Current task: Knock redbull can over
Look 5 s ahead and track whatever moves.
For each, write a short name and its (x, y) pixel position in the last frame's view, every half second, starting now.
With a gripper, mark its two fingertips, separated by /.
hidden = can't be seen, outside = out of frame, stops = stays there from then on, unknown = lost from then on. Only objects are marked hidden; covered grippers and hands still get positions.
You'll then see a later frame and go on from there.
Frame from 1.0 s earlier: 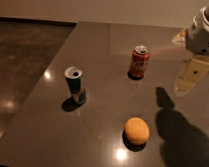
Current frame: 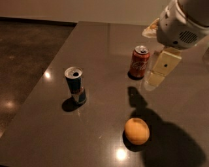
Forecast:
blue and silver Red Bull can: (76, 86) (76, 86) (76, 86) (76, 86) (76, 86) (77, 84) (81, 74) (88, 71) (99, 70) (104, 72) (108, 74)
robot gripper: (149, 88)/(143, 34) (118, 92)/(113, 38) (94, 101)/(88, 51) (84, 104)/(79, 59) (77, 101)/(73, 67) (77, 89)/(75, 71) (82, 79)/(80, 61) (89, 76)/(88, 59) (99, 77)/(98, 61) (103, 79)/(101, 64) (106, 82)/(104, 66)

